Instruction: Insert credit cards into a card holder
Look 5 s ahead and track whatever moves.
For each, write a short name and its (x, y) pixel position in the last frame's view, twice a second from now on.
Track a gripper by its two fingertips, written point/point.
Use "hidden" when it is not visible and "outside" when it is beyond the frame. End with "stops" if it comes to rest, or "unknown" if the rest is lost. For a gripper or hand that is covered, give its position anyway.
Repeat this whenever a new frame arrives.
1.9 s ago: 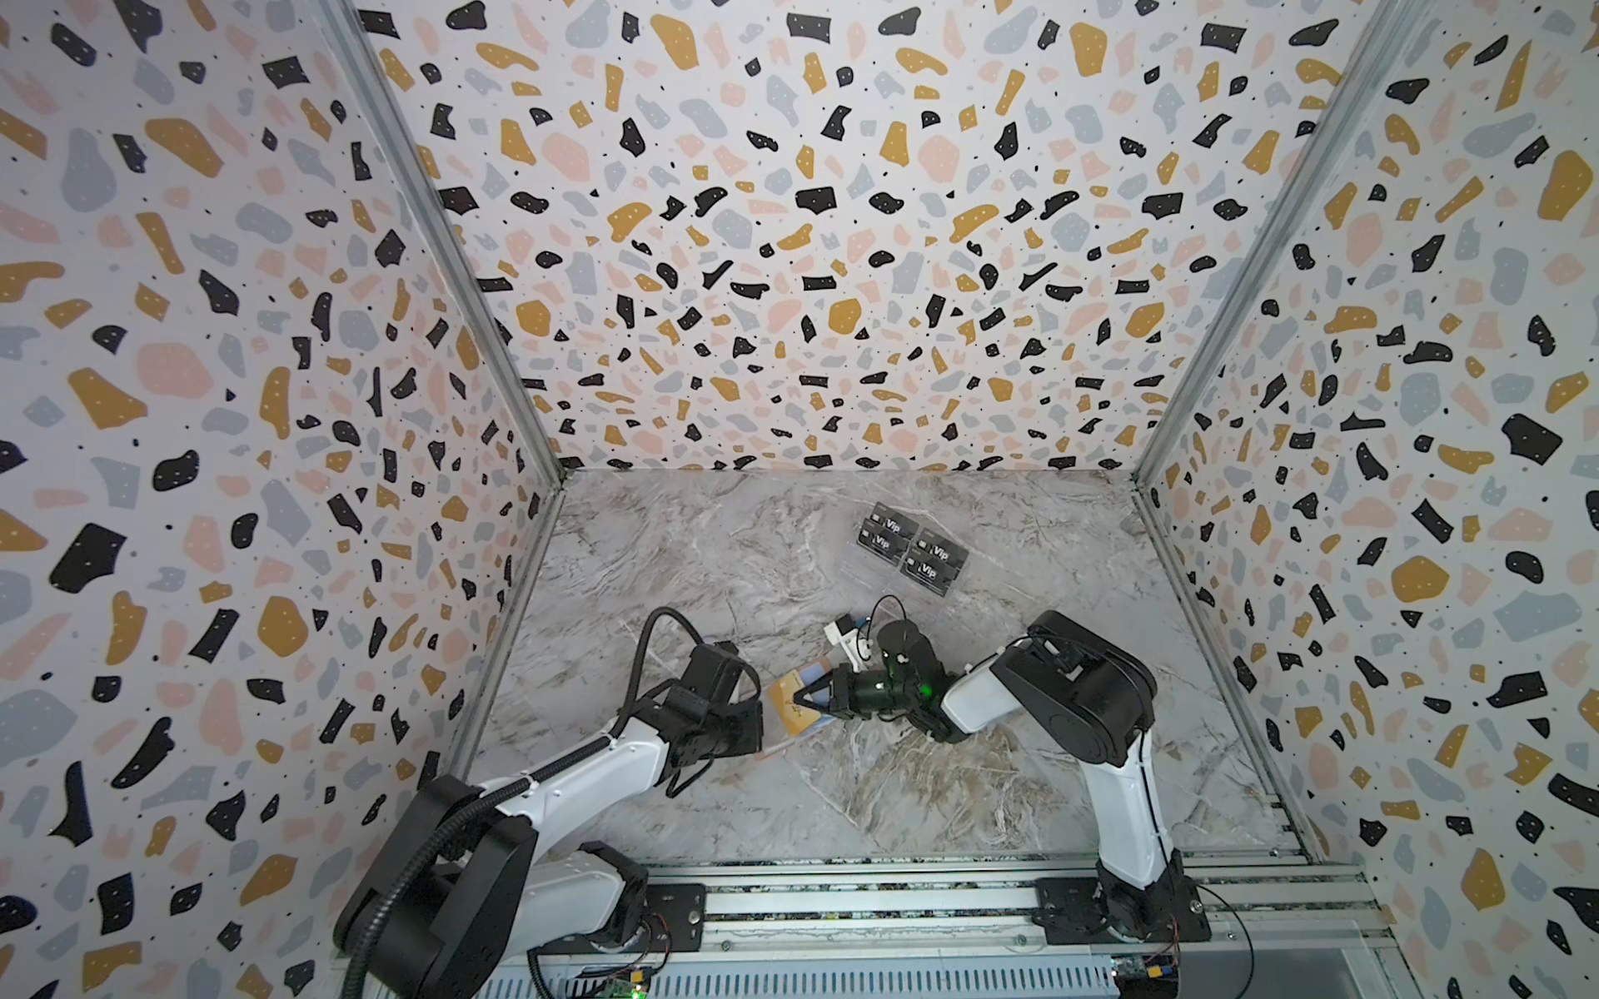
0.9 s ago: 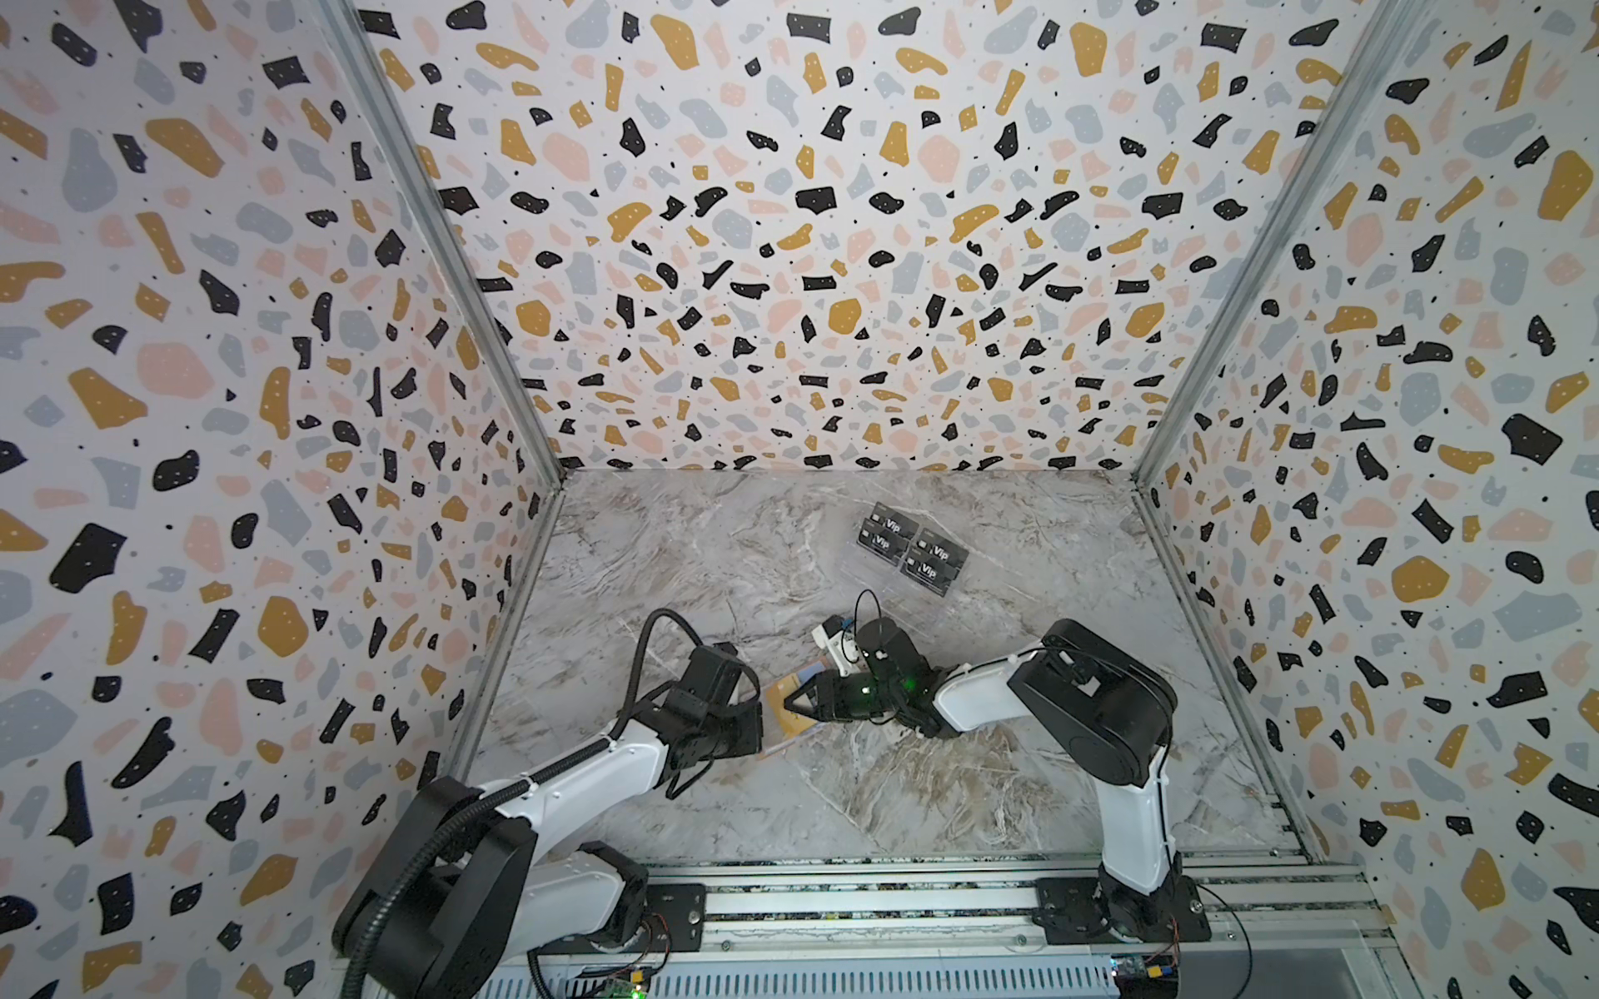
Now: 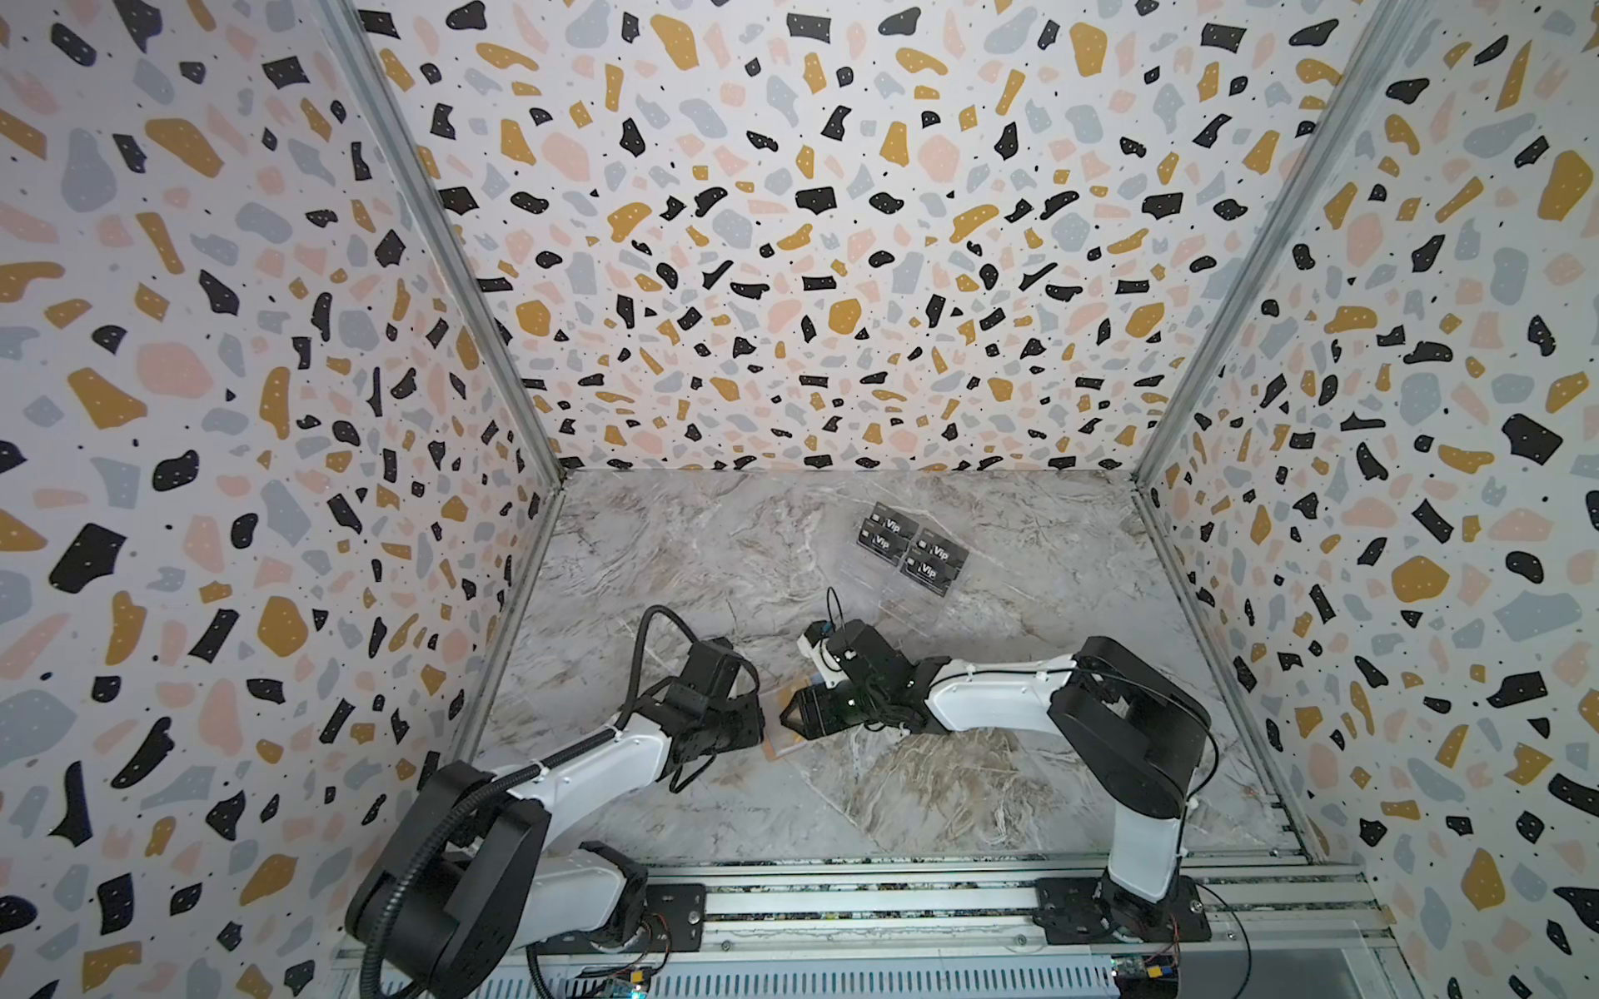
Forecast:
left gripper: (764, 734)/(764, 719) (768, 729)/(768, 714) (772, 724)/(772, 709) (770, 724)/(770, 709) (768, 722)/(768, 707) (767, 724)/(770, 707) (770, 727)/(775, 712) (767, 737)/(772, 724) (779, 728)/(786, 717) (795, 718)/(800, 708) (799, 710)/(803, 703)

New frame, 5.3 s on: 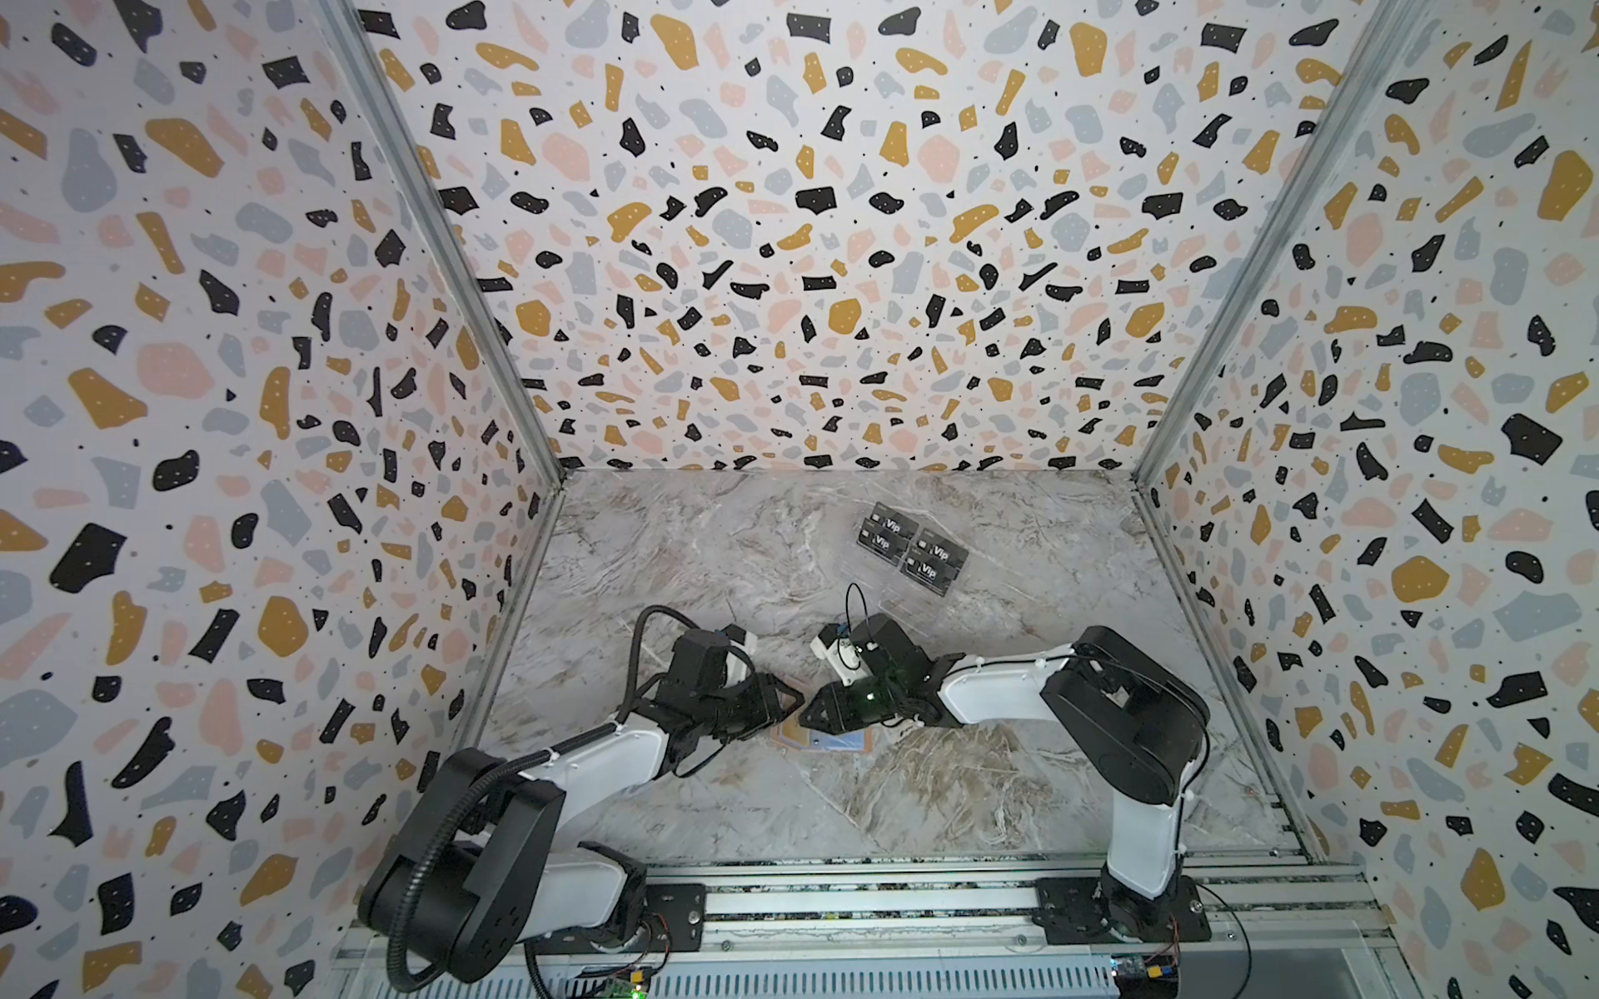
left gripper: (799, 704)/(802, 697) (790, 709)/(793, 697) (782, 711)/(784, 697) (810, 721)/(816, 703) (834, 733)/(840, 714) (844, 738)/(849, 721) (859, 748)/(865, 731) (864, 756)/(873, 740) (847, 748)/(858, 731) (826, 742)/(836, 726) (822, 737)/(832, 724)
right gripper: (799, 719)/(817, 732) (797, 726)/(815, 739) (793, 719)/(809, 731) (816, 728)/(831, 741) (837, 736)/(850, 750) (852, 729)/(865, 743) (868, 720)/(881, 732) (863, 718)/(875, 732) (857, 721)/(870, 734) stops

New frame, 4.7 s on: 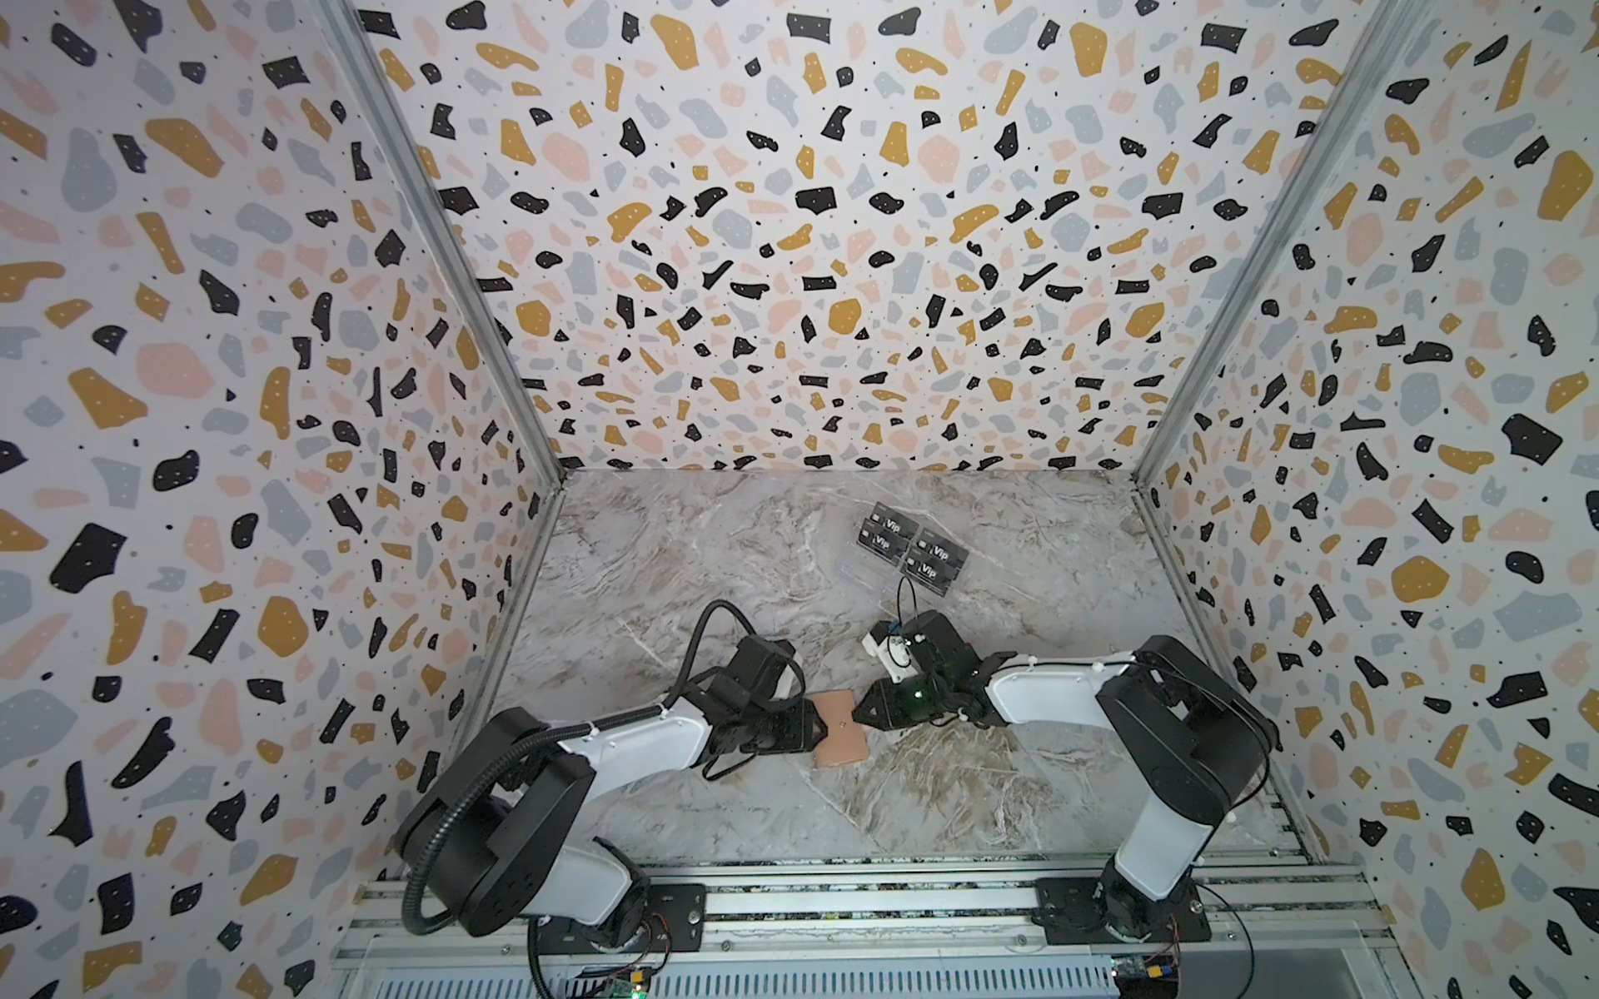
right gripper: (852, 712)/(864, 724) (855, 709)/(864, 722) (853, 706)/(865, 719) (864, 696)/(876, 710) (892, 715)/(904, 722) (890, 717)/(902, 724) (892, 717)/(902, 724) (888, 715)/(900, 722) (859, 707)/(872, 715) (849, 707)/(862, 714) (844, 707)/(856, 715)

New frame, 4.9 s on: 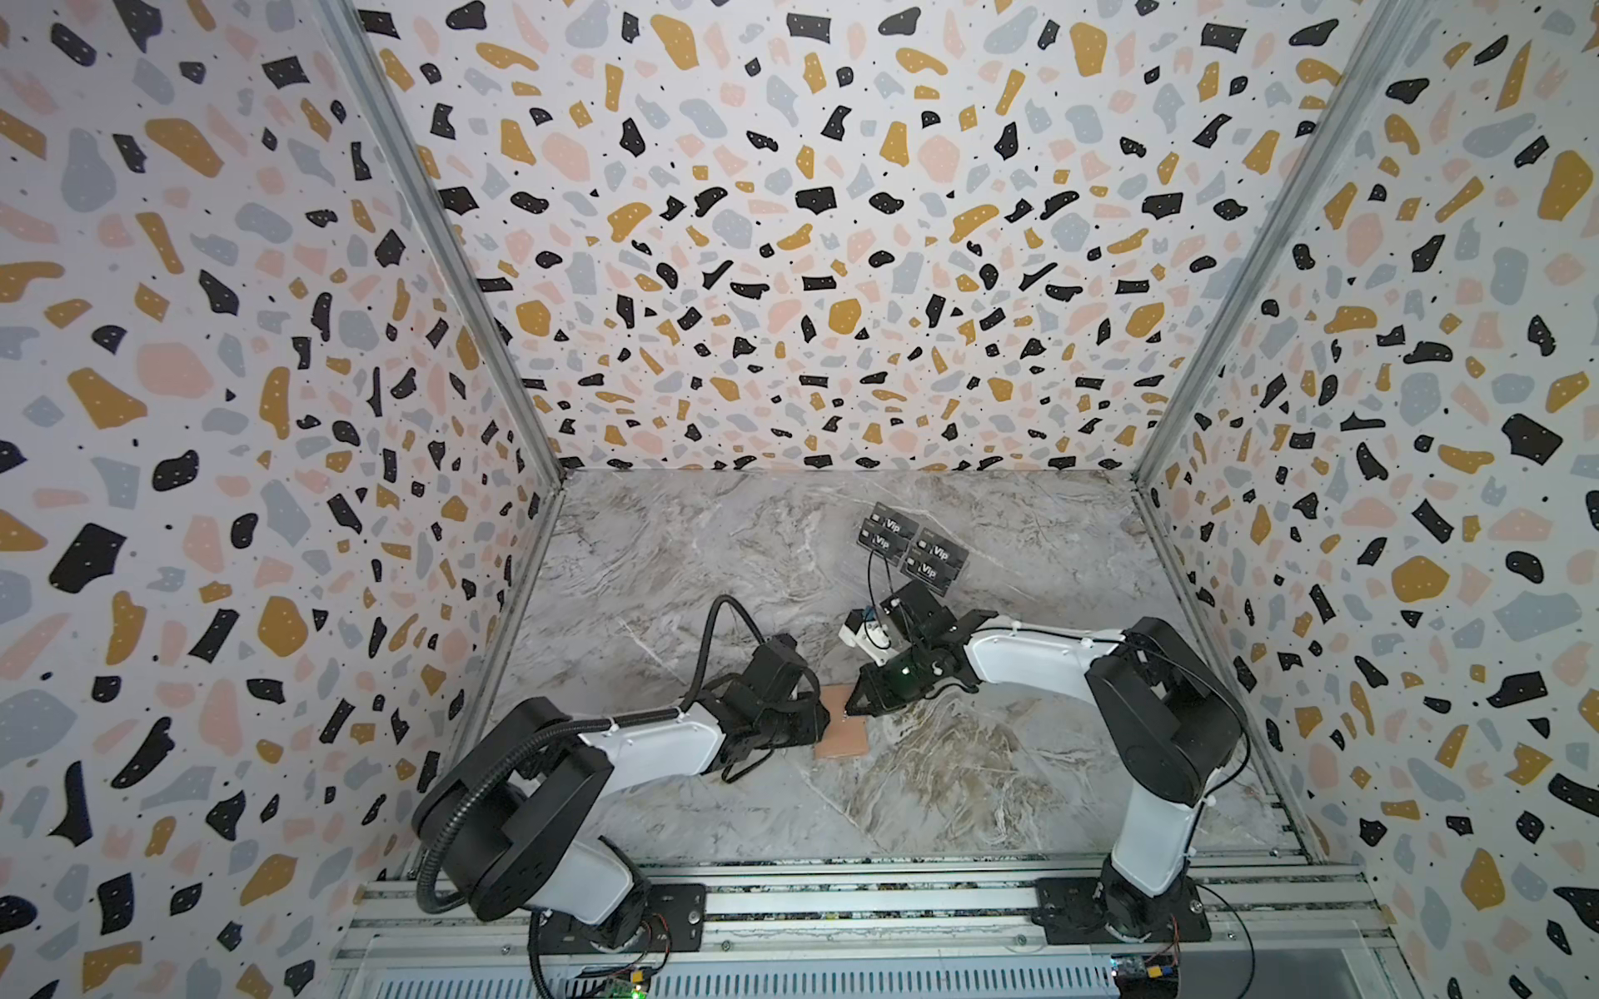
left gripper: (824, 732)/(830, 719) (824, 732)/(830, 719) (824, 732)/(830, 719) (824, 732)/(830, 719) (824, 732)/(830, 719) (820, 732)/(825, 719) (816, 734)/(823, 719) (813, 736)/(821, 721) (811, 734)/(818, 719) (794, 701)/(795, 677) (727, 615)/(712, 563)
right gripper: (844, 707)/(857, 714) (842, 709)/(855, 719) (842, 709)/(855, 719) (841, 711)/(853, 721) (839, 712)/(852, 722) (836, 712)/(848, 722) (831, 712)/(843, 724) (827, 713)/(839, 726) (822, 707)/(836, 720) (839, 656)/(853, 674) (946, 569)/(946, 608)

